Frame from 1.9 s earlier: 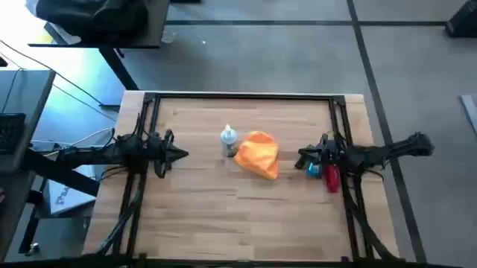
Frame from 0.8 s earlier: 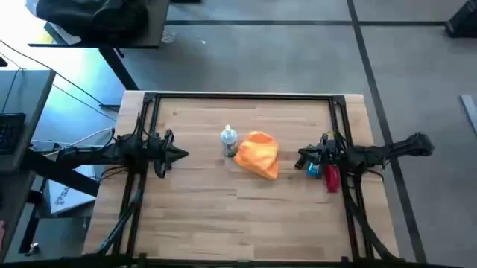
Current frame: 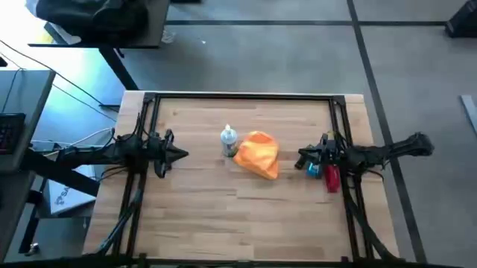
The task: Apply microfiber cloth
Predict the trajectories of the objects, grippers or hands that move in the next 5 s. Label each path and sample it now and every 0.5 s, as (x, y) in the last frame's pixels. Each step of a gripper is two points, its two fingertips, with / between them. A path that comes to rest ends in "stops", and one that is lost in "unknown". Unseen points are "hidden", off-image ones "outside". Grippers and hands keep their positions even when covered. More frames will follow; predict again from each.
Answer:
black smartphone: (162, 156) (162, 156) (162, 156) (162, 156) (162, 156) (162, 156) (162, 156) (162, 156) (162, 156) (162, 156) (163, 166)
left gripper: (189, 153)/(189, 154) (188, 152)/(188, 153) (186, 146)/(186, 147) (186, 158)/(186, 159) (199, 163)/(199, 166) (187, 166)/(185, 170) (179, 157)/(174, 164) (176, 147)/(165, 159) (175, 147)/(162, 159) (171, 153)/(155, 159) (173, 167)/(156, 171)

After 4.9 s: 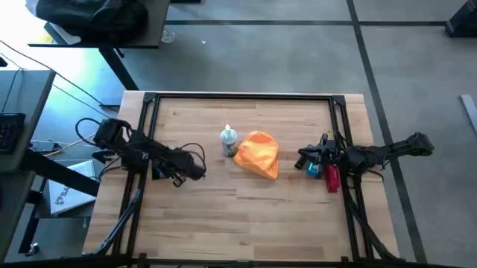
black smartphone: (160, 164) (176, 177) (192, 183) (209, 190) (216, 192) (216, 193) (217, 194) (219, 194) (220, 195) (228, 198) (234, 198)
left gripper: (170, 164)/(153, 167) (186, 181)/(168, 183) (201, 188)/(184, 187) (215, 196)/(199, 190) (222, 199)/(206, 192) (222, 199)/(207, 192) (223, 200)/(208, 193) (225, 200)/(209, 195) (226, 201)/(210, 197) (224, 206)/(217, 203) (225, 208)/(222, 205)
right gripper: (298, 152)/(298, 150) (298, 152)/(298, 150) (298, 152)/(298, 150) (298, 151)/(298, 150) (295, 157)/(295, 156) (291, 168)/(291, 167) (282, 178)/(282, 177) (255, 188)/(256, 186) (230, 196)/(232, 194) (232, 201)/(234, 198) (237, 205)/(239, 202)

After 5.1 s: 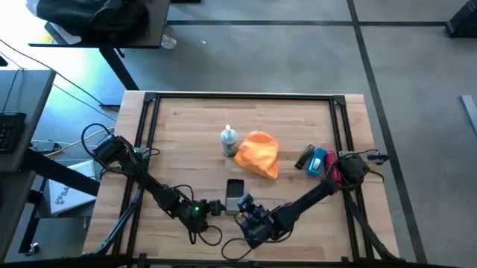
black smartphone: (235, 197) (234, 197) (230, 199) (228, 199) (229, 193) (222, 189) (217, 190) (215, 191) stops
left gripper: (225, 208)/(222, 205) (230, 208)/(225, 203) (233, 205)/(226, 201) (232, 201)/(225, 199) (232, 197)/(227, 193) (230, 188)/(227, 190) (224, 188)/(223, 192) (220, 190)/(220, 194) (218, 190)/(218, 195) (215, 190)/(213, 196) (212, 190)/(209, 197)
right gripper: (238, 205)/(240, 203) (235, 208)/(238, 204) (230, 208)/(234, 202) (231, 208)/(236, 200) (238, 223)/(242, 202) (243, 203)/(244, 189) (232, 199)/(232, 188) (221, 199)/(221, 191) (219, 197)/(219, 192) stops

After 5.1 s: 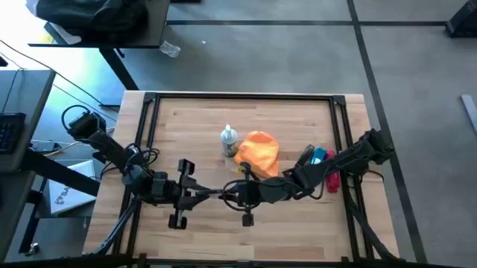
black smartphone: (212, 193) (212, 190) (208, 186) (203, 183) (199, 176) (193, 172) (188, 170) (186, 168) (189, 166) (192, 166) (198, 168)
small spray bottle: (229, 141) (229, 141) (229, 141) (229, 141) (229, 141) (229, 141) (229, 141) (225, 151) (220, 167) (218, 182) (218, 188)
left gripper: (212, 190)/(209, 197) (213, 187)/(211, 194) (214, 182)/(212, 187) (208, 175)/(207, 180) (202, 168)/(201, 172) (194, 163)/(194, 167) (188, 161)/(188, 165) (187, 159)/(187, 163) (189, 157)/(189, 162) (193, 158)/(193, 162) (201, 159)/(201, 164)
right gripper: (218, 197)/(218, 194) (218, 196)/(218, 191) (223, 194)/(224, 185) (243, 183)/(245, 169) (245, 159)/(248, 144) (239, 132)/(242, 120) (232, 129)/(232, 116) (226, 140)/(224, 127) (222, 156)/(220, 144) (221, 170)/(219, 157) (232, 173)/(230, 160)

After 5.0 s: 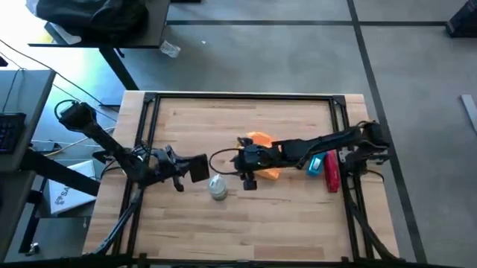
black smartphone: (198, 168) (206, 173) (206, 170) (203, 162) (199, 155) (203, 148) (212, 141) (219, 137) (221, 140) stops
left gripper: (201, 159)/(201, 164) (210, 165)/(210, 169) (211, 162)/(210, 167) (206, 155)/(206, 160) (201, 148)/(201, 153) (205, 141)/(205, 146) (215, 135)/(214, 139) (223, 130)/(222, 135) (224, 133)/(224, 137) stops
right gripper: (232, 173)/(230, 160) (224, 179)/(223, 165) (222, 179)/(220, 165) (222, 176)/(221, 161) (222, 172)/(222, 157) (220, 172)/(221, 158) (216, 175)/(218, 161) (213, 177)/(215, 164) (212, 177)/(213, 163) (212, 176)/(212, 165) (211, 174)/(211, 170)

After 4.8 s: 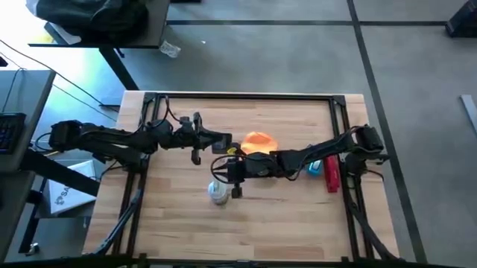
black smartphone: (221, 144) (220, 142) (218, 141) (215, 142) (213, 146) (216, 134) (214, 130) (212, 131) (213, 137) (214, 146) (213, 152)
left gripper: (225, 137)/(224, 141) (224, 135)/(223, 140) (222, 134)/(221, 138) (220, 135)/(219, 139) (219, 139)/(217, 143) (220, 127)/(219, 131) (221, 130)/(219, 133) (221, 140)/(219, 142) (223, 151)/(220, 153) (222, 161)/(219, 163) (219, 168)/(216, 169)
right gripper: (212, 173)/(212, 169) (211, 175)/(211, 171) (210, 177)/(210, 173) (210, 177)/(210, 175) (211, 178)/(211, 175) (211, 178)/(211, 175) (210, 179)/(210, 176) (209, 179)/(209, 176) (208, 179)/(208, 175) (210, 183)/(209, 178) (209, 184)/(209, 179)

